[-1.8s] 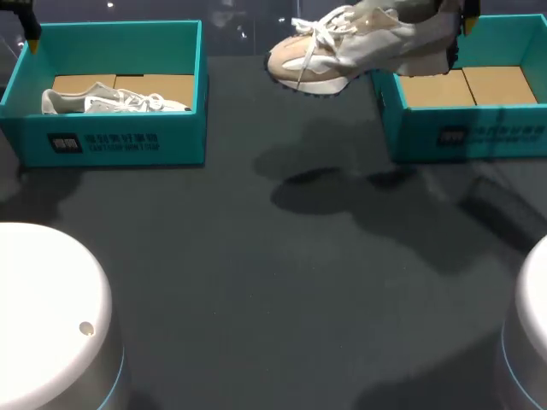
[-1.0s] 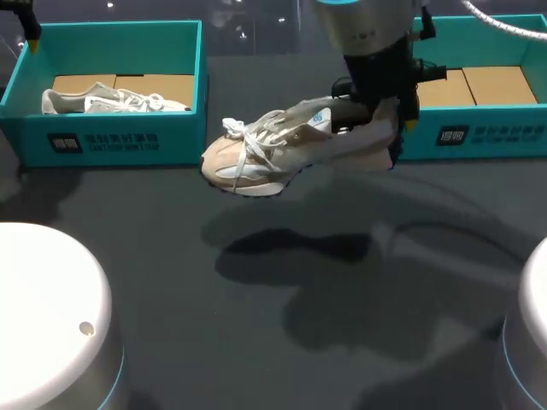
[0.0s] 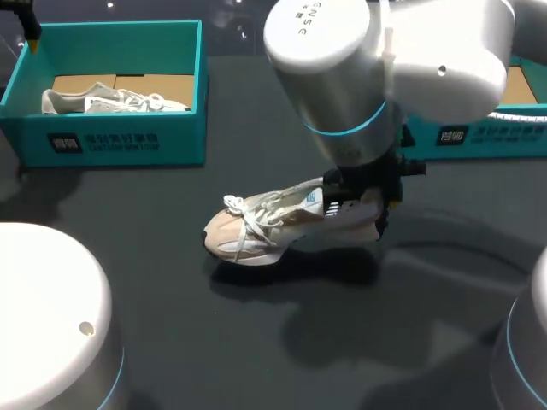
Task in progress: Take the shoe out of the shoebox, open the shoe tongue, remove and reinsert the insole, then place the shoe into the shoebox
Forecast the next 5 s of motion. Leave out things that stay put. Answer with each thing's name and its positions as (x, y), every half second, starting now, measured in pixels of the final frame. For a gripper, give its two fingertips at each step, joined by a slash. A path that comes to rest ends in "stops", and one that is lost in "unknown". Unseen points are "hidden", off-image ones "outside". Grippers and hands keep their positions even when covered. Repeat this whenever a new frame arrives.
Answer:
white and beige sneaker: (294, 220) (297, 227) (302, 236) (303, 250) stops
black and blue insole: (304, 220) (307, 226) (311, 236) (312, 250) stops
robot's right gripper: (378, 205)/(389, 204) (380, 215)/(390, 214) (382, 231)/(391, 231) (380, 245)/(389, 245) (379, 251)/(388, 251) (379, 254)/(389, 254) (352, 240)/(397, 242) (361, 222)/(409, 214) (380, 220)/(421, 207) (418, 226)/(446, 204) (442, 242)/(450, 212)

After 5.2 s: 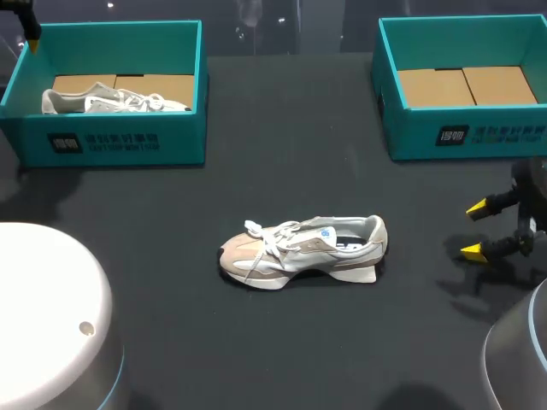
robot's right gripper: (461, 252)/(467, 218) (481, 262)/(479, 226) (479, 263)/(475, 225) (455, 263)/(453, 225) (430, 265)/(430, 228) (405, 266)/(406, 228) (383, 268)/(385, 229) (372, 269)/(374, 231) (363, 271)/(365, 232) (354, 272)/(355, 234) (346, 270)/(347, 237)

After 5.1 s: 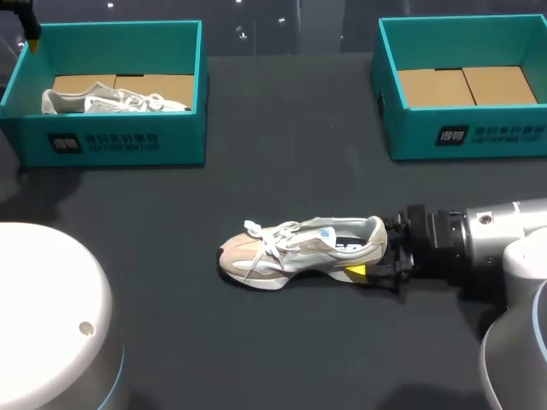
robot's left gripper: (31, 51)/outside (31, 51)/outside (31, 51)/outside (31, 51)/outside (31, 51)/outside (50, 50)/(2, 64) (83, 48)/(44, 76) (128, 73)/(109, 107) (160, 94)/(165, 123) (155, 103)/(182, 120) (163, 111)/(198, 117)

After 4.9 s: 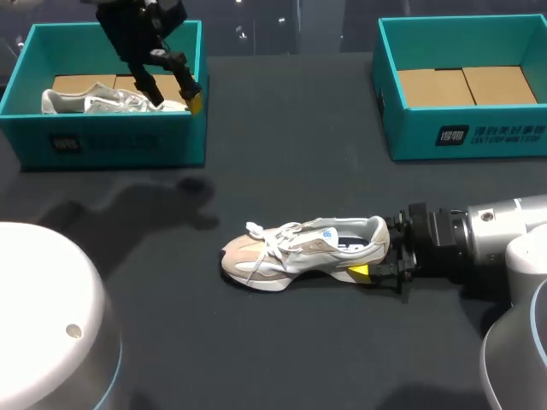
robot's left gripper: (163, 105)/(196, 111) (173, 139)/(216, 147) (209, 177)/(257, 183) (248, 198)/(297, 204) (253, 199)/(302, 204) (286, 217)/(336, 220) (302, 229)/(349, 234) (299, 236)/(345, 242) (295, 240)/(338, 249) (290, 236)/(329, 244) (296, 233)/(321, 238)

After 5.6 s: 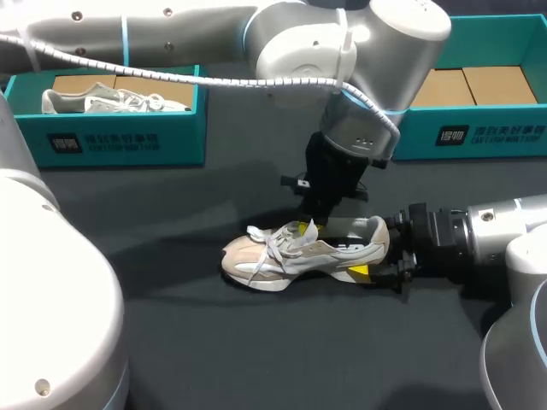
robot's left gripper: (304, 232)/(305, 232) (261, 233)/(263, 233) (236, 251)/(248, 250) (216, 252)/(246, 252) (239, 208)/(271, 209) (286, 179)/(290, 180) (299, 182)/(299, 182) (310, 197)/(310, 197) (325, 216)/(325, 216) (334, 222)/(334, 222) (342, 227)/(342, 227)

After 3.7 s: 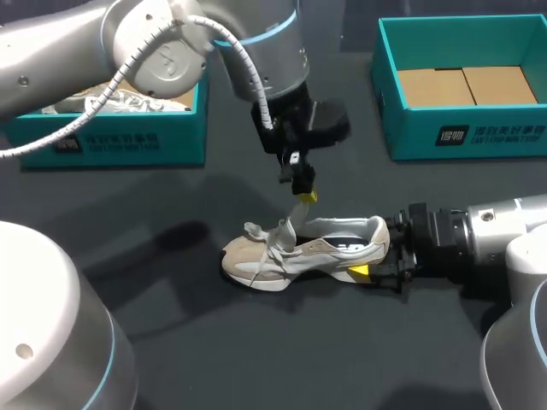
robot's left gripper: (310, 201)/(310, 201) (331, 215)/(331, 215) (338, 228)/(338, 228) (343, 231)/(343, 231) (341, 245)/(341, 245) (326, 256)/(326, 256) (320, 256)/(319, 270) (322, 253)/(322, 269) (322, 254)/(322, 255) (320, 249)/(320, 250) (321, 244)/(321, 245)

